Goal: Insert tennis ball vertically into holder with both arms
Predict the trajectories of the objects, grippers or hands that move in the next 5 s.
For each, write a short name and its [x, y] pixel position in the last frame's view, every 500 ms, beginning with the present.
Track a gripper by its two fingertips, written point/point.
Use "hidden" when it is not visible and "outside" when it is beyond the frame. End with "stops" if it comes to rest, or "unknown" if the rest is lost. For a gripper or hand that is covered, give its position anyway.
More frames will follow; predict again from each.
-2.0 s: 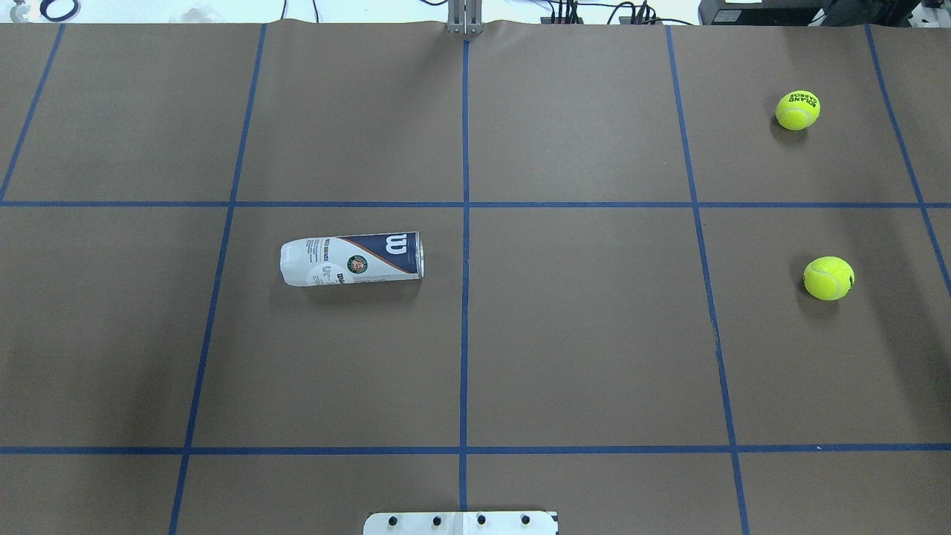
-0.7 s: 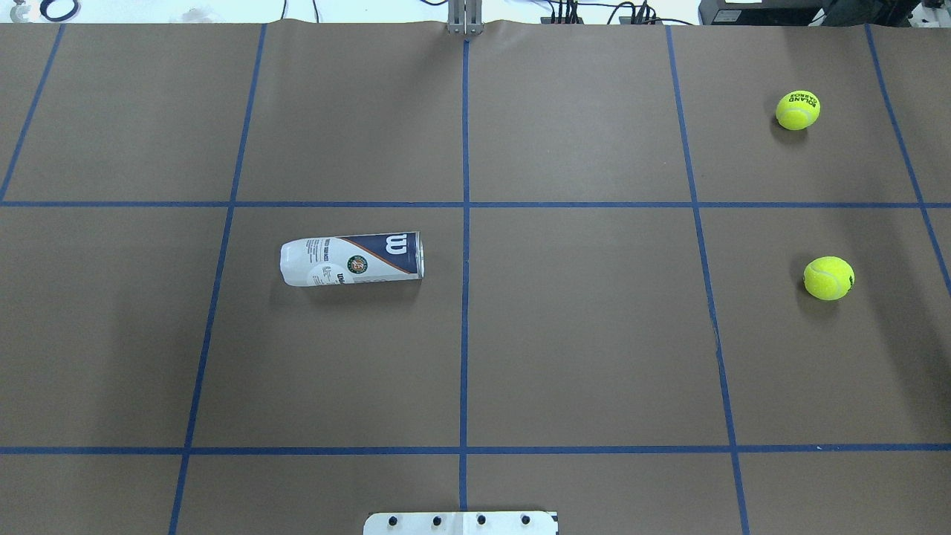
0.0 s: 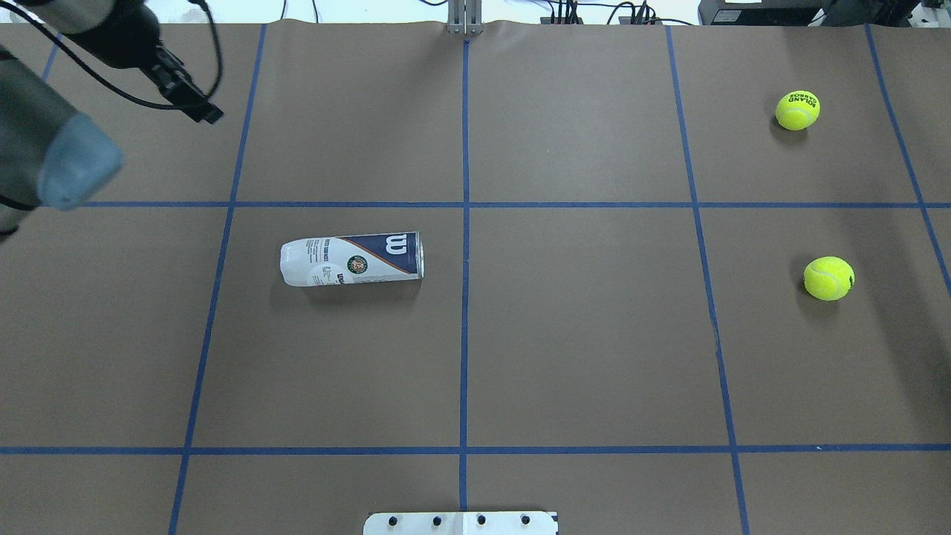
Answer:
robot's left gripper: [180, 75]/[215, 121] [320, 154]/[340, 206] [405, 180]/[413, 237] [424, 213]/[429, 268] [422, 219]/[425, 273] [420, 221]/[422, 274] [418, 225]/[420, 278] [417, 229]/[419, 281] stops

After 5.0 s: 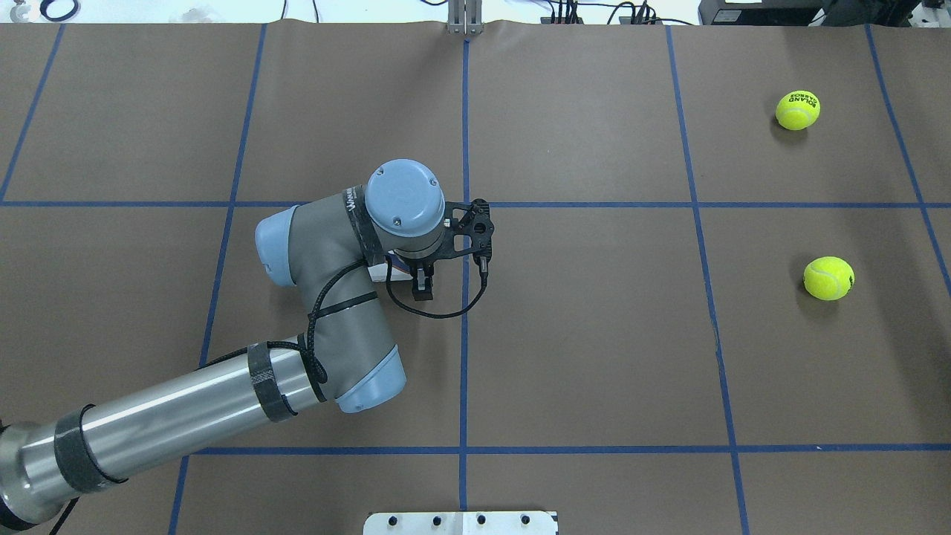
white and blue tennis ball can: [352, 259] [352, 259] [351, 257] [351, 249] [350, 239] [356, 224] [407, 182] [443, 143] [421, 154] [417, 174] [423, 187]
robot's left gripper: [423, 232]/[425, 283] [421, 228]/[423, 280] [417, 228]/[418, 279] [417, 226]/[419, 271] [415, 211]/[418, 258] [415, 161]/[433, 214] [439, 81]/[483, 126] [425, 69]/[469, 102] [394, 101]/[431, 133] [396, 124]/[432, 157] [407, 135]/[443, 168]

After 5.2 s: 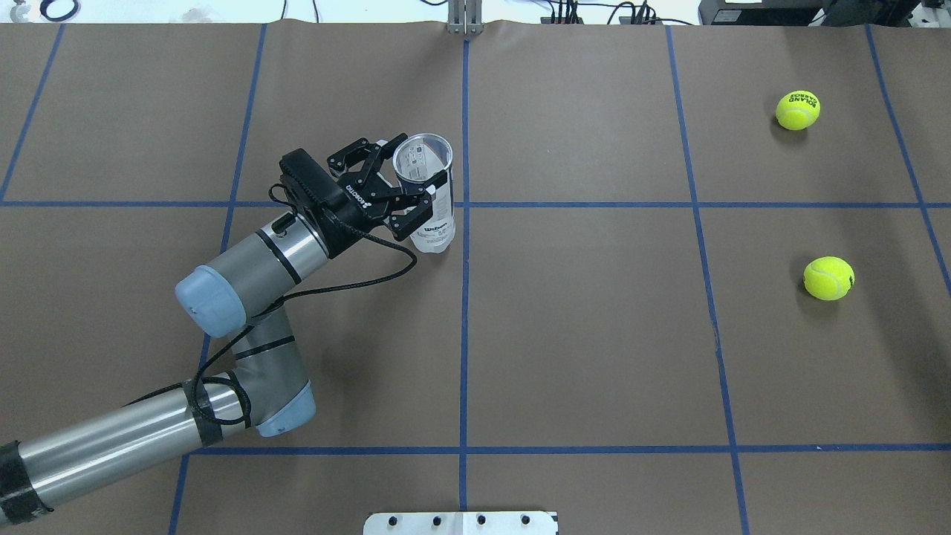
robot's left gripper: [411, 141]/[446, 173] [417, 148]/[452, 181] [408, 149]/[450, 189] [419, 132]/[463, 175] [384, 86]/[434, 132] [271, 97]/[318, 135] [232, 143]/[275, 178] [231, 155]/[273, 188] [236, 153]/[278, 186] [241, 152]/[283, 185] [246, 150]/[288, 183]
robot's right gripper: outside outside outside outside outside outside [934, 201]/outside [840, 229]/[892, 226] [818, 258]/[870, 251] [815, 276]/[865, 267] [810, 282]/[859, 272]

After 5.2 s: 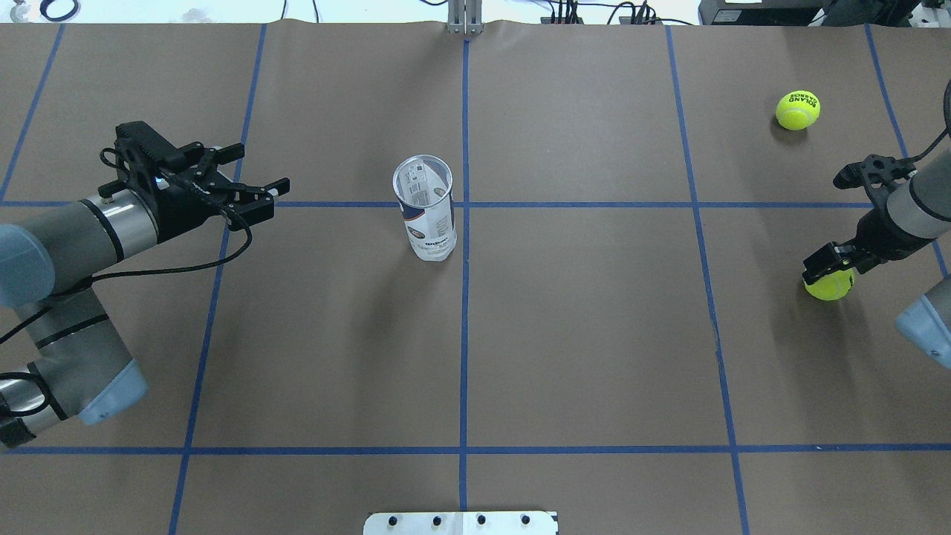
yellow tennis ball: [829, 278] [824, 279] [820, 259] [789, 189] [766, 144] [734, 113] [703, 107] [690, 110] [686, 110] [682, 106] [674, 102]
robot's left gripper: [246, 150]/[288, 183] [246, 151]/[288, 183] [258, 148]/[299, 180] [310, 189]/[347, 222] [355, 247]/[389, 283] [386, 254]/[422, 292] [401, 240]/[438, 279] [398, 212]/[437, 250] [397, 203]/[436, 239] [408, 206]/[447, 241] [417, 207]/[456, 243]
robot's right gripper: [807, 282]/[856, 272] [805, 282]/[846, 272] [803, 256]/[836, 251] [774, 183]/[807, 184] [749, 139]/[783, 141] [718, 105]/[753, 109] [683, 98]/[719, 105] [673, 102]/[709, 108] [669, 102]/[706, 108] [665, 98]/[702, 104] [658, 93]/[695, 99]

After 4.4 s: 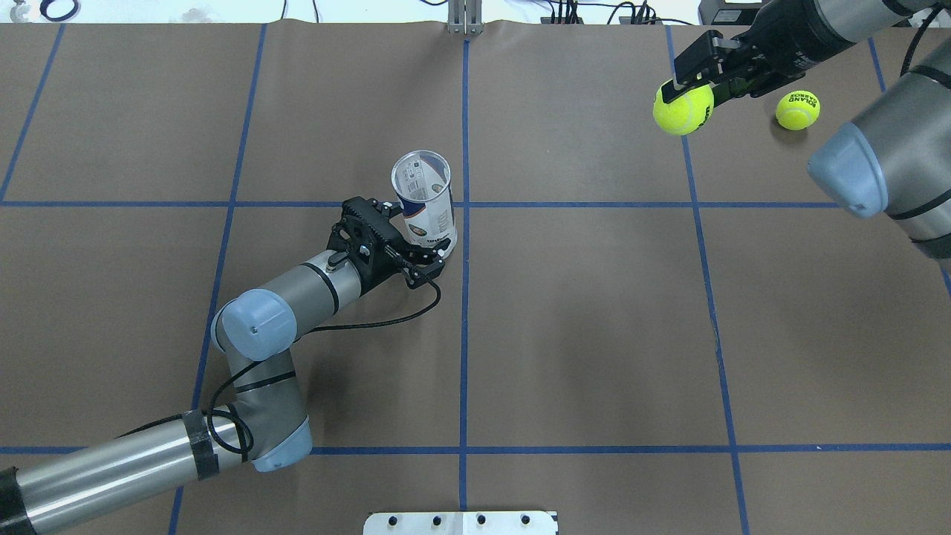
yellow tennis ball: [684, 107] [677, 103] [660, 93] [635, 87] [580, 101] [527, 115] [489, 135] [456, 147] [424, 148] [418, 152] [430, 194]
robot's right gripper: [666, 99]/[703, 105] [660, 95]/[697, 101] [646, 84]/[684, 90] [611, 72]/[650, 82] [562, 77]/[603, 89] [503, 103]/[547, 114] [464, 123]/[510, 132] [435, 139]/[481, 146] [401, 138]/[447, 144] [398, 144]/[444, 149] [402, 144]/[460, 151]

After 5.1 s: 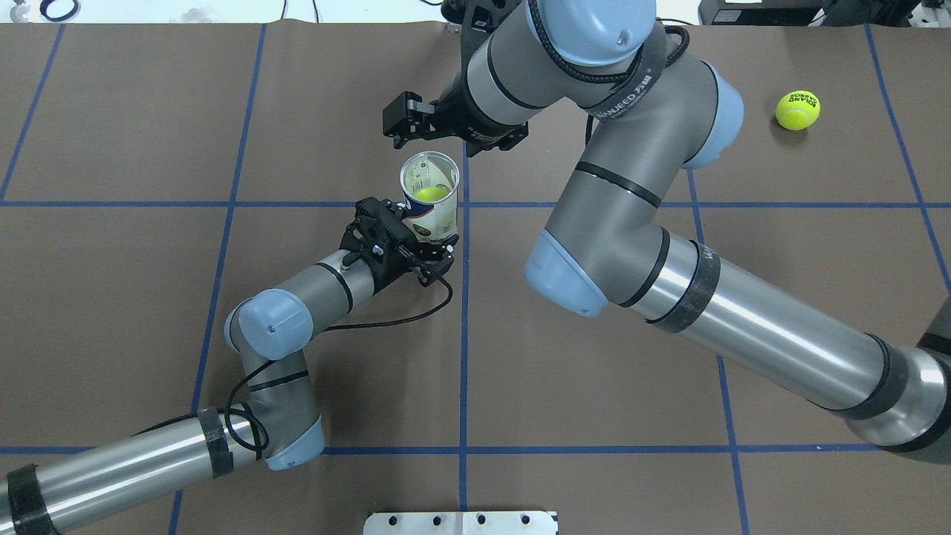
yellow tennis ball: [432, 205] [434, 225] stops
yellow tennis ball with black lettering: [798, 110] [798, 110] [798, 110] [798, 110] [798, 110] [798, 110] [798, 110] [798, 110] [798, 110] [799, 109] [788, 75]
robot's right gripper: [401, 143]/[463, 150] [401, 143]/[467, 151] [408, 145]/[474, 153] [463, 114]/[526, 123] [614, 67]/[674, 69] [758, 55]/[815, 46] [778, 88]/[829, 78] [778, 107]/[828, 95] [778, 115]/[829, 102] [781, 118]/[827, 106] [773, 89]/[809, 80]

